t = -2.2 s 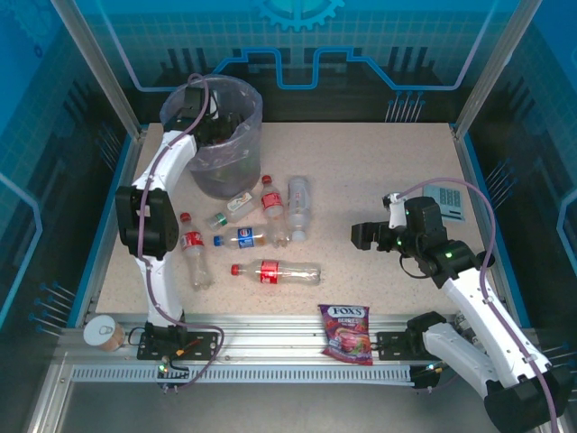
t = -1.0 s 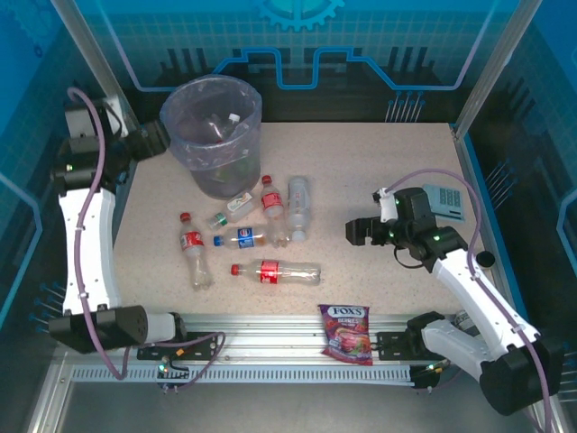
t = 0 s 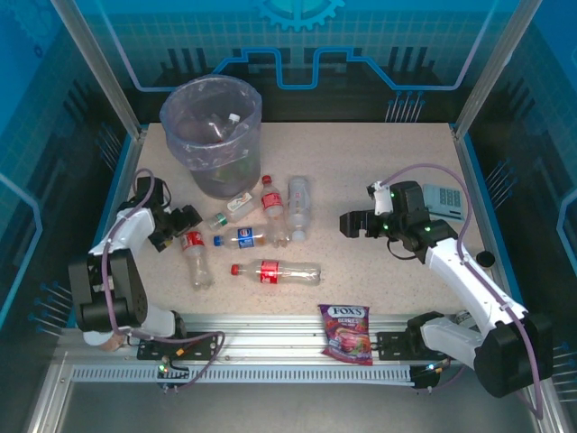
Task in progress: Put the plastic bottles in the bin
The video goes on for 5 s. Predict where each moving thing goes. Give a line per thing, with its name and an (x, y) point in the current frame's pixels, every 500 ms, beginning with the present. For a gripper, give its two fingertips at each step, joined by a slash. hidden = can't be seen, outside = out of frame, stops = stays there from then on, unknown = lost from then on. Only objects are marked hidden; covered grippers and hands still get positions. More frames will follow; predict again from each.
small clear bottle with red label: (195, 252) (195, 253) (189, 255) (179, 244) (167, 207) (173, 157) (179, 106) (196, 92) (214, 109) (217, 120) (219, 128)
robot's left gripper: (172, 241)/(196, 223) (177, 246)/(199, 231) (178, 245)/(193, 236) (170, 231)/(186, 222) (130, 181)/(148, 171) (120, 126)/(138, 116) (141, 62)/(158, 55) (189, 63)/(207, 61) (208, 90)/(225, 89) (212, 103)/(228, 101) (216, 114)/(231, 112)
robot's right gripper: (342, 221)/(369, 218) (343, 223)/(370, 220) (344, 223)/(371, 220) (344, 223)/(371, 220) (345, 223)/(372, 221) (347, 223)/(374, 220) (348, 223)/(376, 220) (351, 227)/(380, 224) stops

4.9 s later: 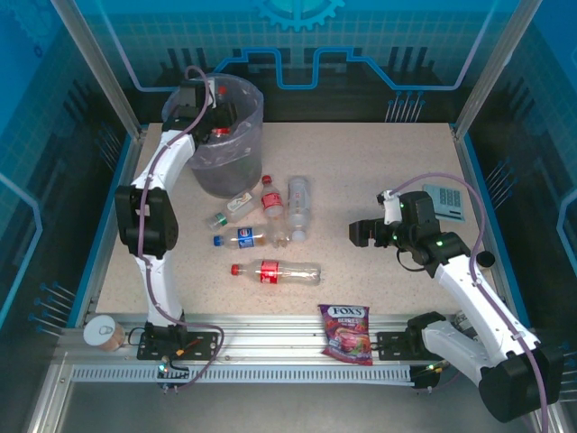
large Coca-Cola bottle with red cap: (278, 272) (278, 272) (278, 272) (278, 272) (278, 272) (278, 272) (277, 272) (277, 269) (283, 245) (290, 205) (285, 210)
robot's left gripper: (216, 114)/(231, 112) (213, 116)/(238, 112) (205, 102)/(236, 99) (188, 89)/(222, 86) (172, 153)/(206, 147) (198, 216)/(221, 200) (212, 259)/(226, 236) (211, 258)/(225, 234) (201, 229)/(218, 209) (248, 212)/(263, 200) (270, 208)/(286, 195)
robot's right gripper: (353, 228)/(382, 224) (353, 229)/(382, 225) (354, 230)/(383, 226) (346, 232)/(375, 227) (311, 270)/(329, 246) (304, 284)/(311, 254) (300, 287)/(305, 259) (301, 285)/(303, 268) (301, 264)/(307, 247) (299, 234)/(312, 225) (288, 242)/(300, 232)

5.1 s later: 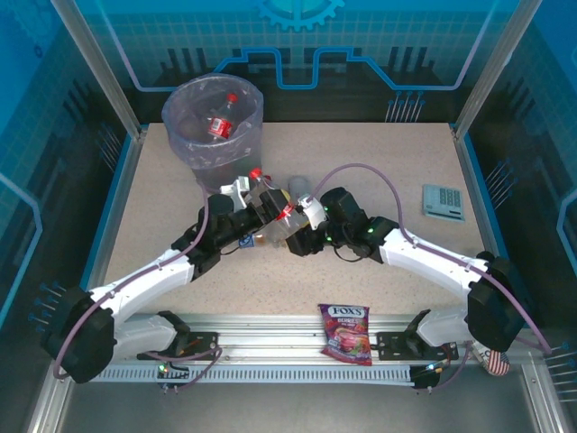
small clear bottle with red label: (218, 132) (218, 132) (218, 132) (218, 132) (218, 132) (219, 133) (218, 138) (214, 143) stops
large Coca-Cola bottle with red cap: (284, 210) (281, 207) (260, 157) (211, 88) (198, 78) (201, 100) (202, 118) (203, 124) (202, 128) stops
robot's left gripper: (273, 209)/(288, 196) (275, 202)/(284, 194) (264, 160)/(276, 155) (184, 70)/(196, 62) (184, 51)/(201, 47) (197, 97)/(213, 96) (197, 116)/(213, 117) (195, 119)/(218, 120) (189, 109)/(221, 111) (194, 112)/(224, 114) (196, 118)/(226, 119)
robot's right gripper: (287, 241)/(299, 232) (282, 244)/(302, 227) (320, 220)/(345, 204) (326, 233)/(351, 220) (333, 239)/(359, 227) (334, 242)/(360, 230) (335, 242)/(362, 231) (334, 242)/(361, 231) (332, 241)/(359, 231) stops

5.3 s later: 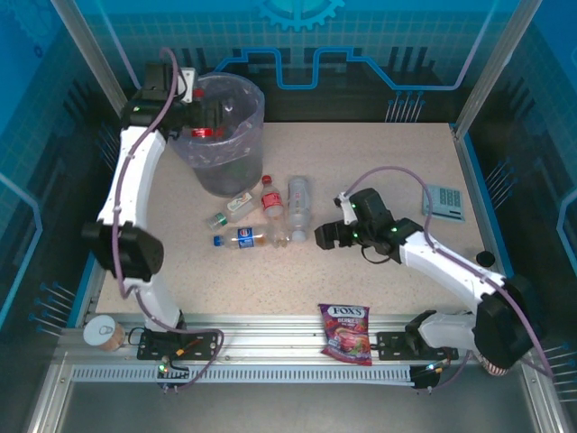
clear bottle with white cap: (298, 207) (298, 207) (298, 207) (305, 207) (329, 222) (329, 229) (328, 228) (329, 223) (316, 198) (276, 141) (225, 84)
robot's left gripper: (181, 112)/(216, 113) (201, 174)/(235, 173) (230, 221)/(256, 213) (252, 217)/(273, 204) (273, 214)/(289, 198) (311, 218)/(325, 202) (322, 219)/(331, 209) (324, 213)/(333, 204) (318, 196)/(328, 190) (267, 127)/(279, 122) (211, 63)/(225, 59)
robot's right gripper: (320, 234)/(345, 227) (297, 211)/(318, 207) (290, 213)/(310, 208) (299, 213)/(316, 210) (325, 229)/(340, 225) (326, 238)/(340, 232) (325, 237)/(338, 232) (324, 235)/(347, 225) (350, 227)/(376, 225) (349, 229)/(373, 228) (350, 235)/(375, 233)

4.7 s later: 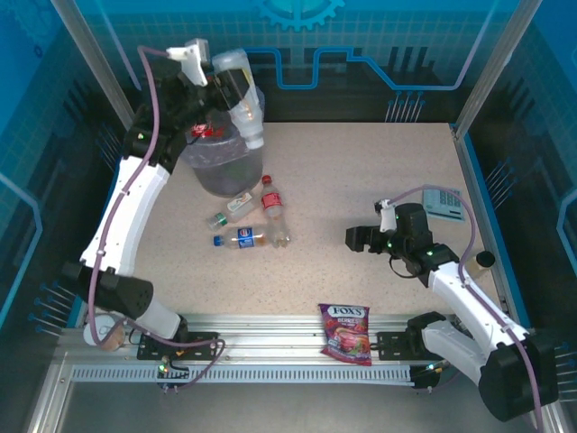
clear bottle with white cap: (242, 97) (210, 73) (214, 100) (216, 118) (216, 124) (215, 128) stops
clear bottle with pale red label: (274, 212) (274, 212) (274, 212) (274, 212) (274, 212) (274, 212) (274, 212) (274, 212) (275, 212) (278, 210) (312, 210)
robot's left gripper: (231, 79)/(245, 76) (194, 57)/(209, 52) (204, 84)/(219, 81) (209, 102)/(223, 101) (204, 105)/(229, 103) (194, 93)/(226, 91) (192, 127)/(227, 126) (219, 225)/(247, 219) (223, 235)/(248, 224) (229, 234)/(252, 221) (247, 228)/(265, 212)
robot's right gripper: (348, 233)/(373, 232) (352, 238)/(377, 236) (358, 241)/(385, 238) (359, 241)/(385, 239) (359, 243)/(385, 240) (359, 244)/(385, 242) (331, 239)/(355, 234) (277, 227)/(297, 220) (271, 228)/(289, 224) (277, 226)/(292, 223) (312, 228)/(325, 226)

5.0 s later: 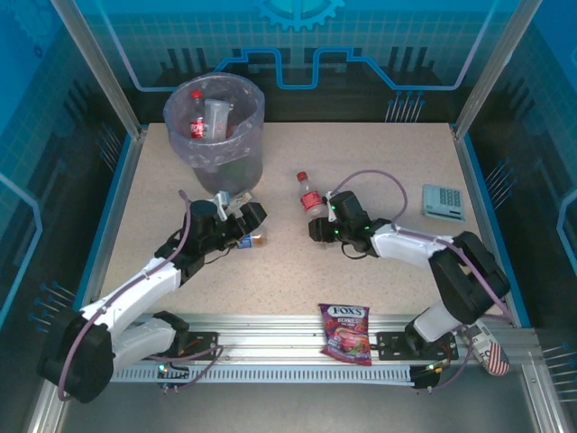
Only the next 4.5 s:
clear bottle with pale red label: (315, 210) (316, 216) (311, 219) (312, 218) (311, 218) (310, 217) (276, 172) (219, 98) (194, 77) (189, 90)
robot's left gripper: (249, 227)/(266, 212) (278, 212)/(294, 197) (296, 205)/(311, 192) (301, 203)/(309, 194) (301, 206)/(314, 192) (307, 203)/(314, 194) (307, 181)/(316, 174) (239, 73)/(249, 65) (149, 31)/(167, 23) (173, 65)/(191, 63)
robot's right gripper: (313, 228)/(326, 226) (316, 236)/(328, 233) (311, 240)/(323, 237) (310, 240)/(324, 236) (310, 240)/(322, 237) (308, 241)/(323, 237) (339, 216)/(363, 211) (346, 228)/(370, 226) (347, 231)/(371, 229) (349, 235)/(372, 233)

